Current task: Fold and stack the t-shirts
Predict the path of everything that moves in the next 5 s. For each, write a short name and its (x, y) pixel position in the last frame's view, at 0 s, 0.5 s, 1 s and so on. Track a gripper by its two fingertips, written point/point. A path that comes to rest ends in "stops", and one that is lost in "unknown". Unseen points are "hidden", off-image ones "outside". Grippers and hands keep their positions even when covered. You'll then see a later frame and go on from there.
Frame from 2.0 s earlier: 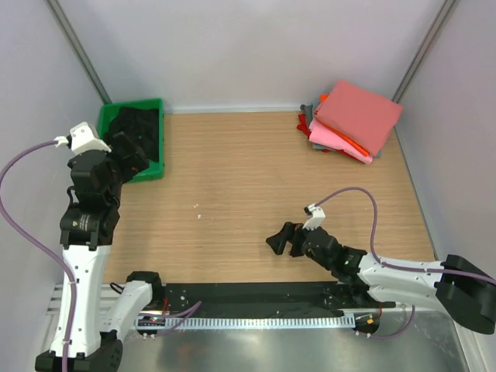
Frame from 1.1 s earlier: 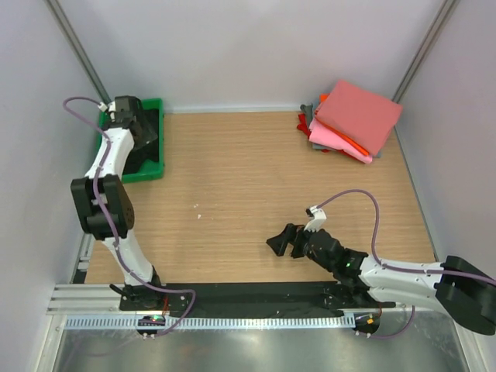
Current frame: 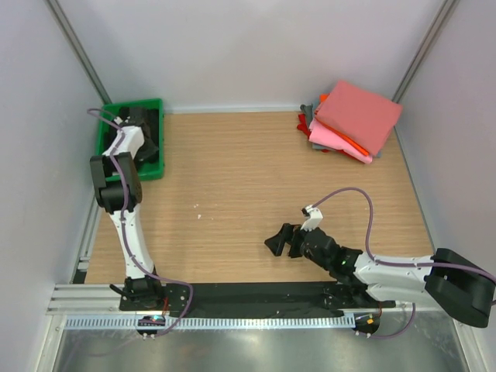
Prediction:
black t-shirt: (133, 138) (133, 139) (133, 140) (133, 140) (133, 139) (131, 131) (168, 187) (189, 213) stops
robot's left gripper: (148, 160)/(148, 160) (126, 106)/(126, 106) (130, 100)/(152, 89) (134, 143)/(148, 135) (139, 153)/(143, 150) (131, 123)/(131, 123) (131, 118)/(156, 109) (150, 198)/(176, 189) (148, 213)/(172, 202) (144, 210)/(169, 198) (145, 210)/(169, 198)
robot's right gripper: (266, 240)/(285, 239) (266, 240)/(285, 239) (269, 233)/(287, 232) (269, 237)/(287, 236) (269, 237)/(287, 236) (269, 237)/(287, 236) (274, 230)/(292, 230) (272, 221)/(292, 220) (235, 229)/(260, 225) (197, 229)/(220, 224) (209, 221)/(221, 219)

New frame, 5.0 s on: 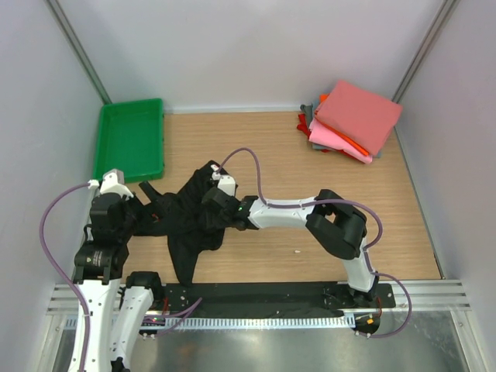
black t-shirt: (191, 215) (191, 215) (200, 215) (240, 217) (246, 218) (246, 218) (247, 218) (247, 217) stops
robot's left gripper: (145, 210)/(169, 198) (145, 210)/(169, 198) (145, 210)/(169, 198) (160, 210)/(182, 200) (200, 238)/(223, 236) (213, 274)/(233, 276) (221, 283)/(232, 286) (220, 284)/(220, 284) (199, 254)/(199, 254) (179, 226)/(179, 226) (166, 222)/(166, 222)
robot's right gripper: (209, 221)/(221, 220) (214, 225)/(217, 225) (226, 204)/(227, 204) (310, 209)/(335, 220) (306, 222)/(332, 232) (305, 224)/(331, 232) (306, 225)/(333, 233) (309, 228)/(335, 237) (307, 247)/(331, 254) stops

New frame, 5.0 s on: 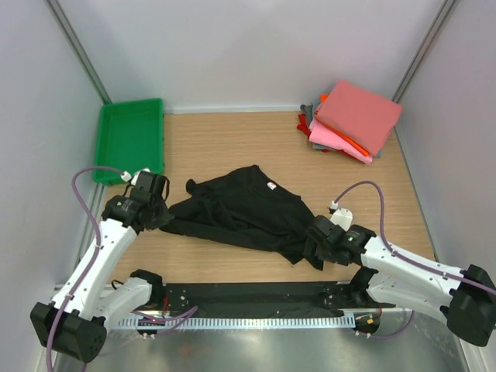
black t-shirt: (248, 214) (248, 215) (248, 216) (240, 205) (269, 204) (268, 218) (255, 210) (255, 200) (256, 197) (255, 200) (260, 208)
robot's left gripper: (165, 221)/(165, 221) (170, 219)/(170, 219) (171, 218)/(171, 218) (159, 179)/(159, 179) (123, 178)/(123, 178) (135, 156)/(135, 156) (162, 160)/(173, 155) (153, 163)/(177, 152) (191, 214)/(211, 206) (184, 236)/(204, 228) (180, 222)/(202, 212)
robot's right gripper: (309, 251)/(332, 257) (306, 257)/(323, 261) (310, 264)/(310, 264) (315, 181)/(315, 181) (399, 165)/(399, 165) (392, 123)/(392, 123) (278, 108)/(299, 111) (284, 125)/(311, 129) (291, 206)/(316, 211) (295, 223)/(316, 234) (305, 230)/(328, 243)

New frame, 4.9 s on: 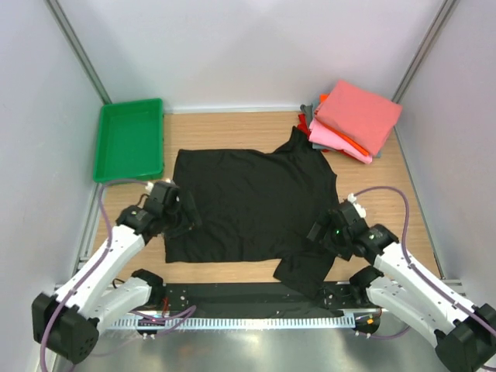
robot's left gripper: (184, 233)/(204, 222) (167, 213)/(194, 208) (160, 208)/(187, 202) (161, 208)/(187, 202) (161, 207)/(186, 202) (160, 207)/(186, 201) (160, 207)/(186, 201) (160, 207)/(186, 201) (160, 207)/(186, 201) (159, 207)/(185, 201) (168, 223)/(191, 211)
robot's right gripper: (306, 237)/(329, 250) (280, 153)/(299, 161) (281, 142)/(295, 149) (283, 146)/(291, 150) (266, 124)/(272, 128) (271, 113)/(279, 117) (287, 141)/(289, 141) (285, 141)/(286, 141) (280, 134)/(280, 135) (269, 120)/(283, 125) (285, 142)/(309, 149)

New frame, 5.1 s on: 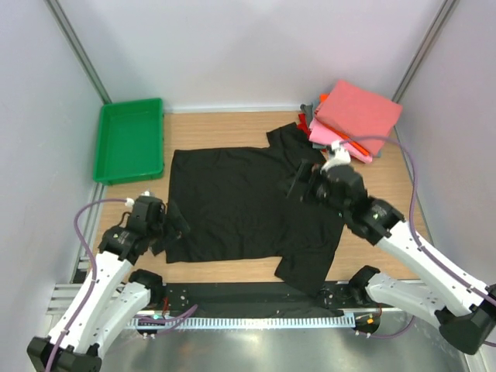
black t-shirt: (258, 205) (258, 205) (258, 205) (258, 205) (258, 205) (258, 205) (258, 205) (258, 205) (258, 204) (257, 199) (256, 193)
robot's left gripper: (173, 243)/(194, 228) (172, 272)/(187, 256) (167, 264)/(174, 255) (171, 254)/(171, 254) (174, 249)/(174, 249) (176, 249)/(176, 249) (176, 250)/(176, 250) (176, 250)/(176, 250) (181, 246)/(181, 246) (181, 233)/(181, 233) (171, 222)/(171, 222)
robot's right gripper: (280, 183)/(303, 188) (293, 216)/(316, 222) (295, 219)/(318, 224) (308, 241)/(332, 248) (303, 281)/(326, 280) (302, 305)/(318, 301) (304, 297)/(320, 295) (310, 291)/(313, 290) (308, 278)/(309, 277) (302, 234)/(303, 234) (307, 202)/(308, 202)

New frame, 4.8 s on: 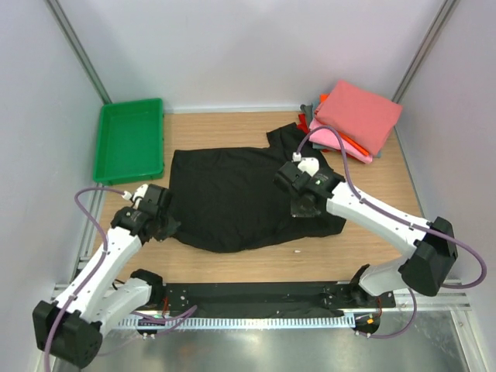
robot's left gripper: (174, 230)/(174, 230) (170, 216)/(170, 216) (167, 206)/(167, 206) (169, 204)/(169, 204) (166, 205)/(173, 201) (156, 200)/(171, 192) (159, 209)/(172, 203) stops
robot's right gripper: (302, 212)/(304, 212) (308, 195)/(309, 195) (308, 180)/(309, 180) (307, 179)/(308, 179) (301, 178)/(309, 177) (296, 179)/(318, 178) (285, 205)/(298, 206) (284, 200)/(294, 201) (275, 181)/(283, 182) (274, 168)/(283, 169) (298, 187)/(303, 188)

